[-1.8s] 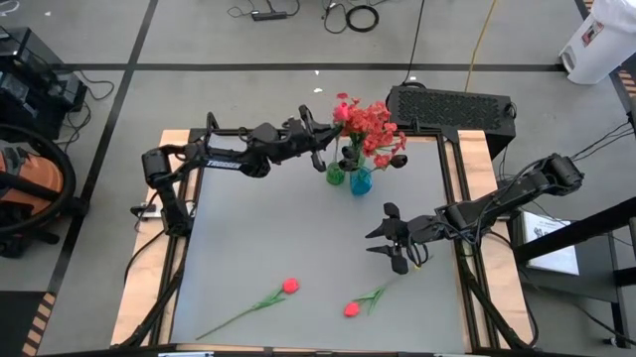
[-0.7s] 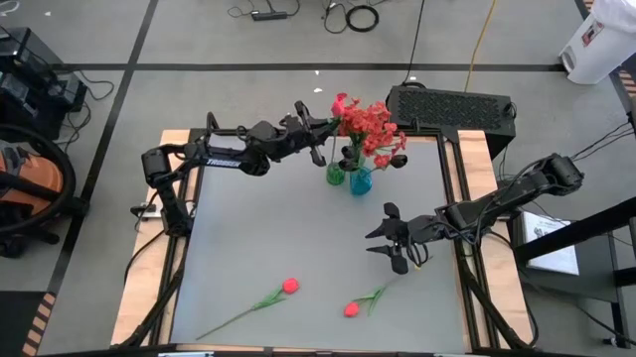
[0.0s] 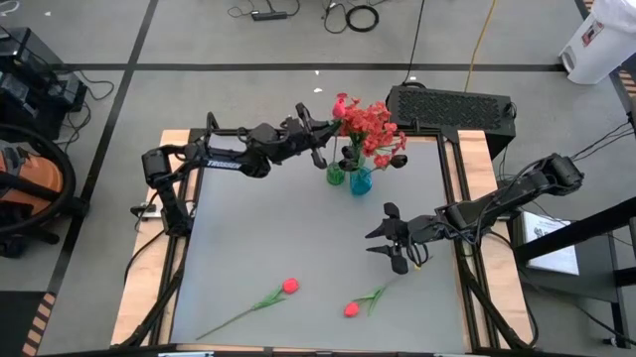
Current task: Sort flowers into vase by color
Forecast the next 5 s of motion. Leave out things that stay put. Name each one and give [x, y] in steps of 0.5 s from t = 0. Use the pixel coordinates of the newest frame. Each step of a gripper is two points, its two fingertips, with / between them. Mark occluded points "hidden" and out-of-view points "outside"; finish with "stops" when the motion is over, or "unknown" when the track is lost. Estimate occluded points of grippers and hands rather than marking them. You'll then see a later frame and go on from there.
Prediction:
red tulip: [337, 128] [336, 127] [336, 127] [337, 128] [337, 129] [338, 131] [336, 136] [335, 141] [333, 142] stops
robot's left gripper: [341, 122]/[341, 123] [340, 120]/[340, 121] [339, 119]/[340, 120] [340, 120]/[340, 120] [341, 122]/[342, 122] [343, 124]/[343, 125] [344, 125]/[345, 128] [344, 126]/[349, 138] [343, 133]/[347, 146] [328, 144]/[331, 156] [308, 158]/[311, 170]
robot's right gripper: [366, 249]/[365, 238] [366, 249]/[365, 238] [366, 249]/[365, 238] [365, 232]/[366, 221] [368, 214]/[372, 203] [368, 214]/[372, 204] stops

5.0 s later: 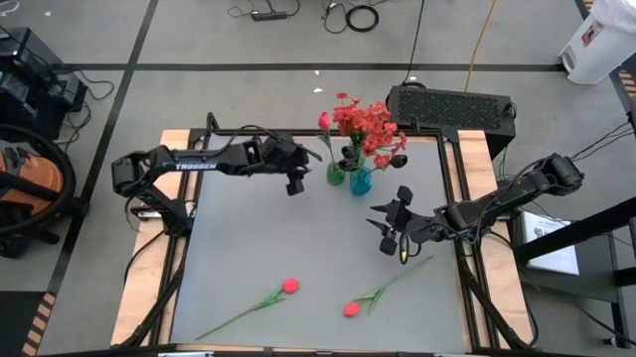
red tulip: [328, 141] [330, 134] [332, 133] [332, 133] [332, 133] [332, 133] [332, 133] [332, 133] [331, 132] [331, 130] [328, 128]
robot's left gripper: [308, 158]/[311, 170] [284, 183]/[286, 194] [270, 208]/[272, 219] [266, 242]/[267, 254] [268, 276]/[270, 290] [263, 295]/[267, 307] [268, 315]/[272, 327] [255, 296]/[261, 307] [253, 300]/[259, 311] [253, 299]/[259, 310] [254, 302]/[255, 305]

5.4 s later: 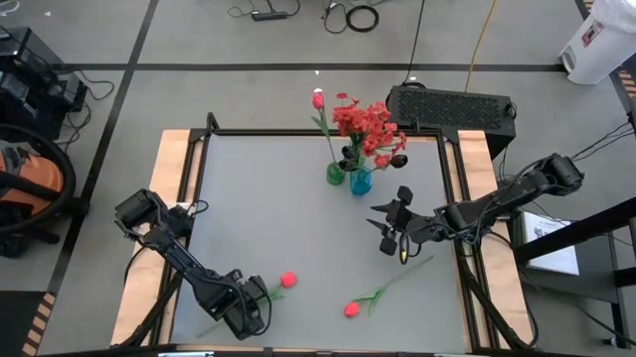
red tulip: [257, 301] [268, 288] [271, 258] [268, 233] [260, 209] [256, 188] [261, 180] [287, 196] [309, 206] [307, 202] [295, 193]
robot's left gripper: [256, 303]/[256, 304] [267, 288]/[267, 289] [274, 257]/[274, 258] [274, 228]/[275, 229] [266, 203]/[267, 203] [258, 182]/[259, 183] [259, 175]/[261, 176] [288, 192]/[289, 193] [317, 203]/[318, 204] [315, 201]/[316, 202] [296, 197]/[296, 198]

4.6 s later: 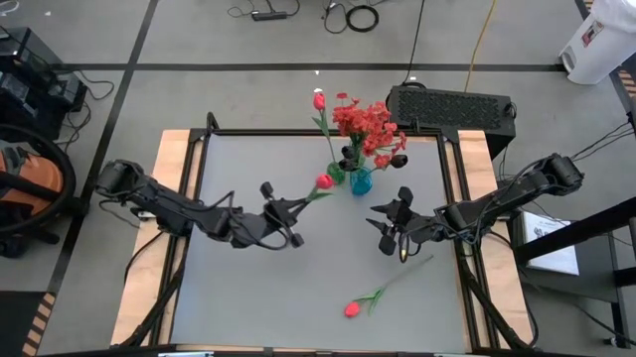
red tulip: [306, 201] [292, 190] [297, 178] [297, 169] [305, 161] [313, 153] [318, 146] [322, 141] [327, 135] stops
robot's left gripper: [311, 200]/[311, 201] [296, 195]/[296, 196] [301, 185]/[301, 186] [303, 175]/[304, 176] [311, 168]/[311, 170] [320, 161]/[320, 162] [326, 151]/[326, 152] [333, 145]/[334, 146] [332, 142]/[332, 143] stops
robot's right gripper: [366, 219]/[370, 209] [364, 218]/[368, 208] [357, 213]/[364, 204] [354, 216]/[361, 208] [347, 215]/[355, 208] stops

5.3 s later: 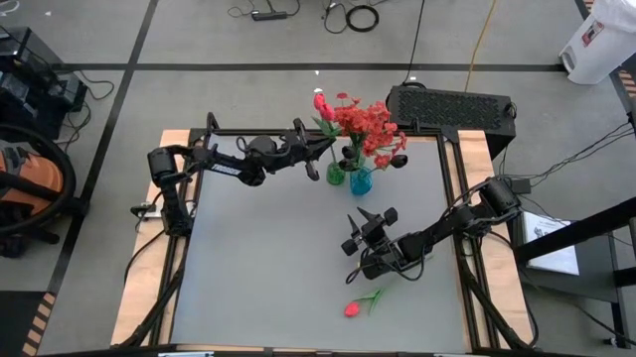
red tulip: [330, 132] [331, 133] [331, 133] [332, 134] [333, 135] [333, 135] [333, 135] [333, 135] [331, 144] [329, 150] [323, 157]
robot's left gripper: [335, 139]/[335, 140] [335, 140]/[336, 141] [335, 140]/[336, 141] [336, 141]/[336, 142] [336, 141]/[337, 143] [336, 141]/[337, 143] [336, 141]/[337, 143] [336, 141]/[337, 143] [335, 139]/[337, 145] [337, 144]/[338, 149] [337, 149]/[339, 155]

